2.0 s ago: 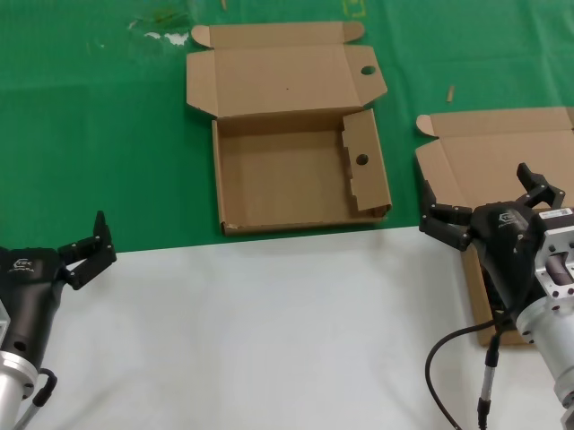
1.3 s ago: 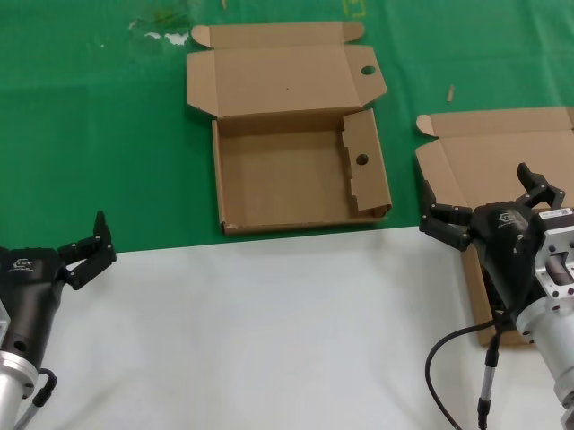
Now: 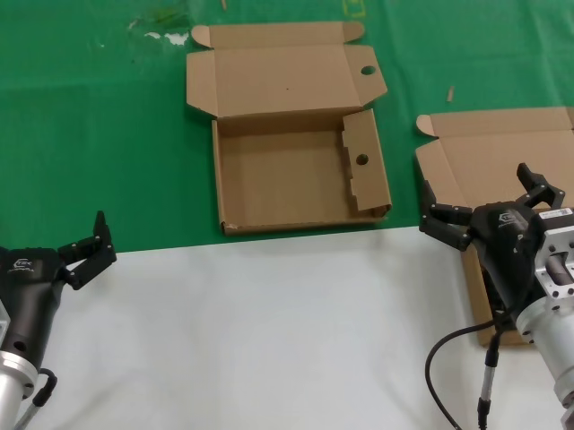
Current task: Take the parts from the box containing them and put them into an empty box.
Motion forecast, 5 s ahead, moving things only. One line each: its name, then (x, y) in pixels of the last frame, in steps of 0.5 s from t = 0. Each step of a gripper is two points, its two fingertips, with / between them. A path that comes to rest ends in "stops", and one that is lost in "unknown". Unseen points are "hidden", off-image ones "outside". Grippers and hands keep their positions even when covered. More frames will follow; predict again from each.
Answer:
bundled black power cable: hidden hidden hidden (549, 268) (549, 268) (549, 268) (549, 268) (549, 268) (548, 264) (548, 258) (547, 253)

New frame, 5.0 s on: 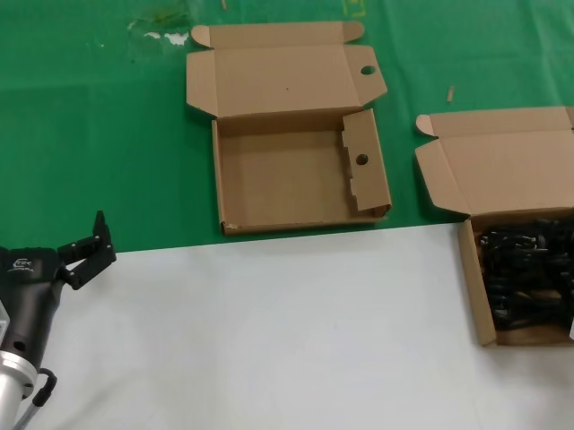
bundled black power cable: (547, 253) (525, 221) (420, 181) (312, 170) (297, 168) (293, 186) (307, 198) (332, 204) (341, 209) (350, 215) (353, 217)
right gripper: outside outside (398, 189)/(410, 164) (291, 180)/(301, 155) (275, 177)/(283, 151) (271, 191)/(278, 136) (282, 201)/(304, 126) (305, 202)/(354, 125) (337, 197)/(404, 135) (369, 192)/(453, 145) (398, 189)/(490, 156)

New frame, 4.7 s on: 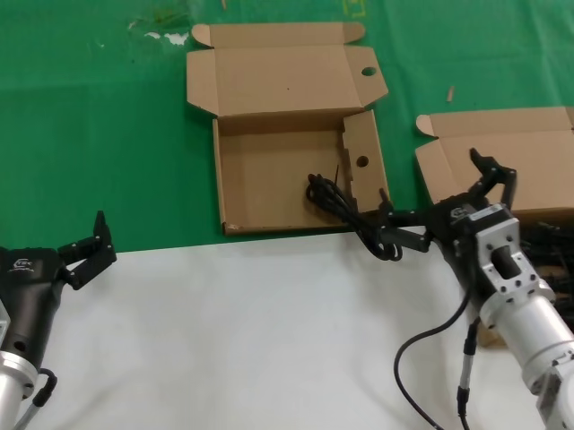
right gripper: (382, 190)/(473, 150) (408, 188)/(502, 161) (429, 186)/(525, 169) stops

